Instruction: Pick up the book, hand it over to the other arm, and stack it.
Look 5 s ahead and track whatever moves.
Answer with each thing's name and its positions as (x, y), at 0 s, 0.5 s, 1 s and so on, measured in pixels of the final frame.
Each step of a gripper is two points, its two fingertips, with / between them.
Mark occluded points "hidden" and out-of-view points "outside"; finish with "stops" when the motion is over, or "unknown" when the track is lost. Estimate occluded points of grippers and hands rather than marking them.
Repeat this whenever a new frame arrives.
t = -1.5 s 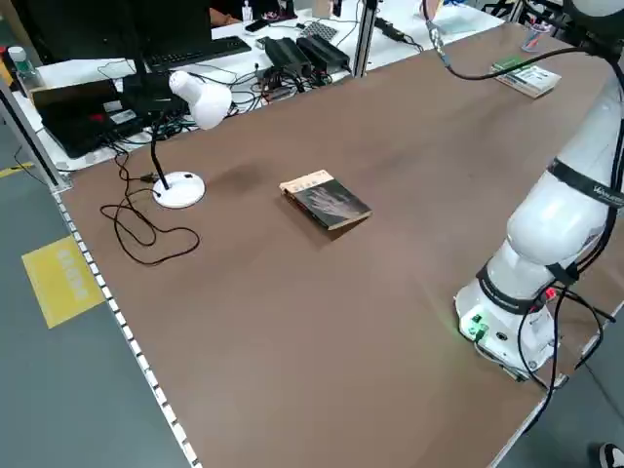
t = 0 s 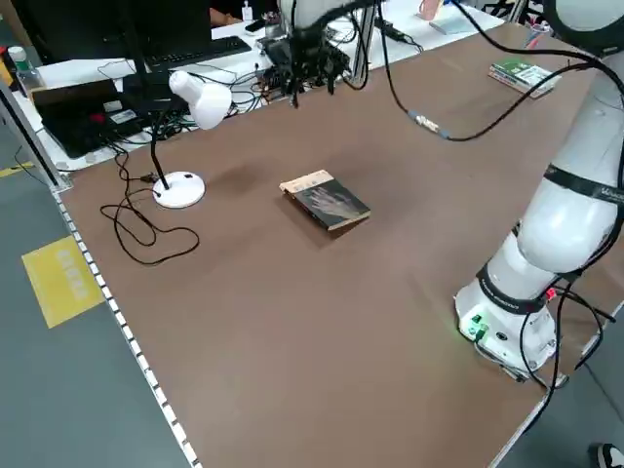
black robot gripper: (295, 106)/(331, 94) (288, 137)/(324, 121) (281, 162)/(315, 146) (278, 179)/(311, 163) (281, 192)/(313, 174) (285, 202)/(315, 184) (287, 206)/(316, 185) (288, 209)/(316, 187) stops

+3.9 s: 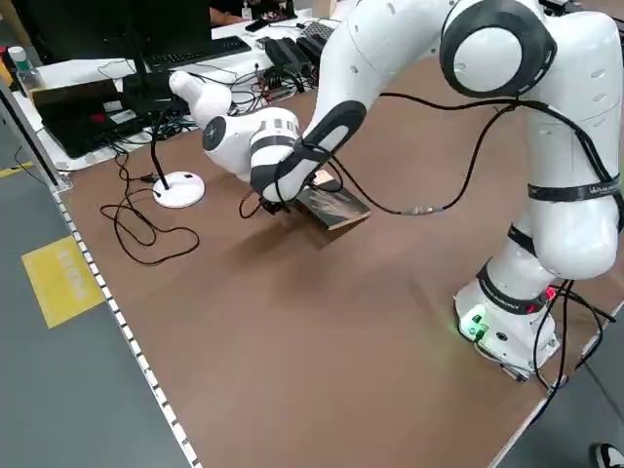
black robot gripper: (290, 212)/(317, 188) (290, 212)/(315, 188) (290, 212)/(314, 187) (292, 210)/(313, 186) (294, 208)/(313, 185) (296, 207)/(313, 184) (298, 206)/(313, 183) (299, 206)/(313, 183) (301, 205)/(314, 183) stops

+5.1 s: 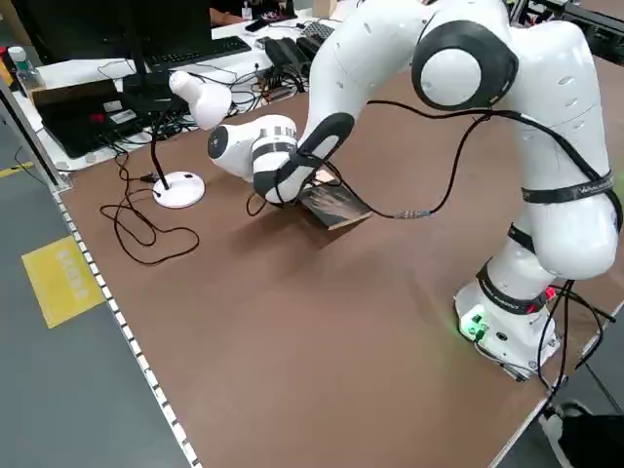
dark paperback book: (328, 199) (329, 198) (330, 198) (330, 197) (331, 194) (334, 177) (337, 160) (352, 125) (376, 92) (399, 66) (416, 58)
black robot gripper: (305, 203)/(316, 183) (307, 198)/(314, 186) (309, 194)/(312, 188) (309, 191)/(311, 185) (309, 185)/(312, 179) (312, 165)/(314, 159) (314, 145)/(317, 140) (329, 110)/(332, 104) (352, 77)/(355, 71) (375, 49)/(378, 43) (394, 41)/(396, 35)

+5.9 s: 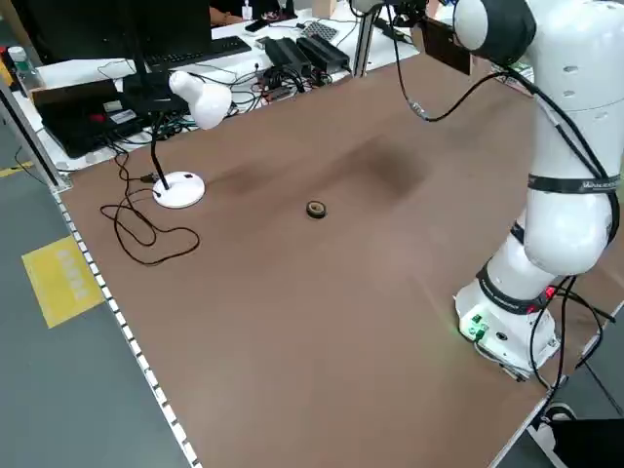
black robot gripper: (427, 26)/(429, 21) (442, 33)/(444, 28) (458, 40)/(460, 34) (472, 46)/(474, 40) (482, 50)/(484, 44) (488, 54)/(490, 48) (492, 57)/(494, 51) (495, 59)/(496, 53) (497, 61)/(499, 55) (499, 63)/(501, 57) (502, 64)/(504, 58)

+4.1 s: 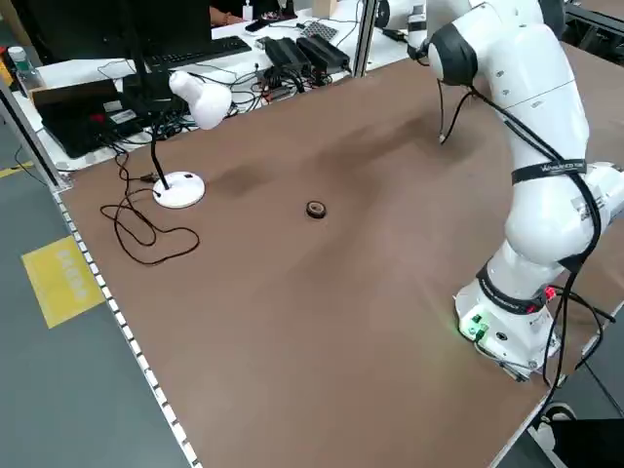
black robot gripper: (497, 61)/(499, 56) (500, 63)/(502, 57) (502, 65)/(504, 59) (503, 66)/(505, 60) (505, 67)/(507, 61) (505, 67)/(507, 62) (505, 68)/(507, 62) (505, 68)/(507, 62) (506, 68)/(508, 62) (505, 71)/(509, 60) (505, 73)/(510, 58)

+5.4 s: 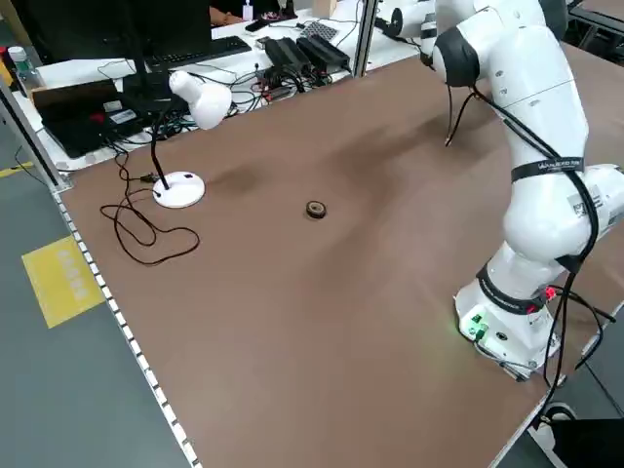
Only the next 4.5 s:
black robot gripper: (504, 75)/(511, 57) (504, 75)/(511, 57) (504, 75)/(511, 57) (504, 75)/(511, 57) (505, 75)/(512, 57) (503, 72)/(510, 54) (499, 66)/(506, 47) (494, 59)/(501, 41) (485, 48)/(492, 29) (477, 36)/(483, 18)

